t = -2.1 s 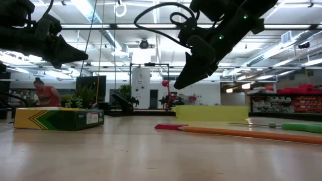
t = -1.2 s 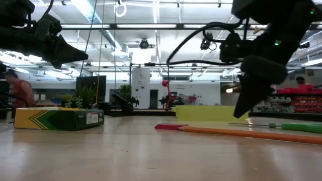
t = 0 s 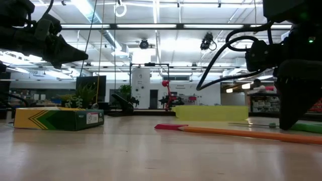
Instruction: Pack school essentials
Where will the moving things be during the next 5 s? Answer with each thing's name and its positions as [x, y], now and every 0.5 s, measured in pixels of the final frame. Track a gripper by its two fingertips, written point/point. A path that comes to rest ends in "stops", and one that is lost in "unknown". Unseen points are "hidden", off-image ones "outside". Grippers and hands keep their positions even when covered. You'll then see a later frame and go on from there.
green-handled scissors: [297, 127] [299, 127] [303, 127] [302, 124] [292, 120] [274, 115] [237, 98] [217, 91] [217, 98] [221, 107] [224, 114]
robot's right gripper: [289, 131]/[287, 126] [316, 136]/[312, 132] [315, 136]/[313, 134] [304, 127]/[302, 125] [300, 124]/[297, 122] [266, 121]/[265, 119] [220, 94]/[219, 94] [210, 91]/[209, 91] [209, 96]/[208, 96] [216, 109]/[214, 108] [221, 114]/[218, 114]

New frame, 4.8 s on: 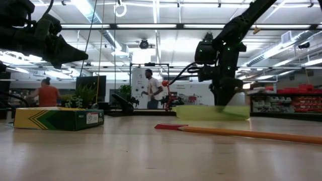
robot's right gripper: [219, 112]/[217, 112] [221, 115]/[218, 114] [221, 115]/[218, 114] [217, 107]/[215, 105] [213, 97]/[212, 96] [206, 78]/[205, 79] [201, 58]/[201, 60] [193, 40]/[195, 45] [187, 55]/[191, 59] [184, 70]/[189, 75] [199, 104]/[206, 106]

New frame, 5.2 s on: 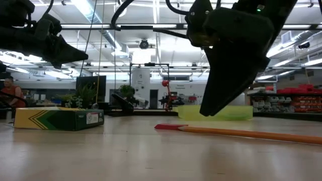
orange pencil: [259, 135] [259, 135] [259, 135] [259, 135] [259, 135] [259, 134] [265, 119] [246, 86] [225, 54] [208, 38] [202, 39]
robot's right gripper: [204, 114]/[210, 114] [206, 122]/[211, 118] [212, 131]/[218, 126] [218, 138]/[222, 133] [226, 139]/[227, 137] [227, 138]/[228, 137] [227, 122]/[227, 121] [209, 90]/[210, 89] [191, 59]/[192, 59] [183, 41]/[183, 41] [181, 45]/[182, 45]

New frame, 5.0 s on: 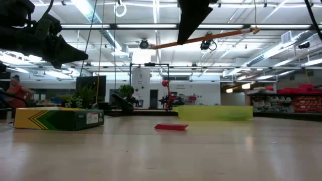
orange pencil: [202, 39] [196, 51] [194, 60] [195, 71] [201, 84] [200, 86] [209, 87] [209, 97] [209, 103] [208, 108] [208, 114]
robot's right gripper: [181, 45]/[182, 45] [182, 59]/[182, 58] [182, 67]/[182, 66] [186, 76]/[186, 76] [192, 92]/[191, 91] [193, 89]/[193, 89] [203, 88]/[202, 88] [200, 100]/[200, 99] [201, 103]/[201, 102] stops

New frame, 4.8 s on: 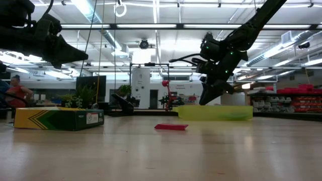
robot's right gripper: [201, 105]/[200, 104] [198, 104]/[198, 103] [176, 82]/[177, 82] [165, 70]/[167, 72] [156, 55]/[158, 59] [154, 47]/[158, 52] [153, 37]/[157, 44] [154, 29]/[157, 37] [159, 35]/[162, 42] [169, 58]/[171, 62] [171, 61]/[173, 65]

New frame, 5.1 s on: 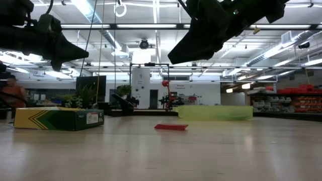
robot's left gripper: [88, 56]/[88, 55] [79, 68]/[78, 65] [66, 84]/[55, 70] [69, 74]/[47, 52] [69, 79]/[47, 64] [63, 100]/[35, 91] [74, 96]/[42, 91] [72, 105]/[43, 109] [67, 111]/[33, 115] [68, 105]/[35, 109] [68, 101]/[38, 103]

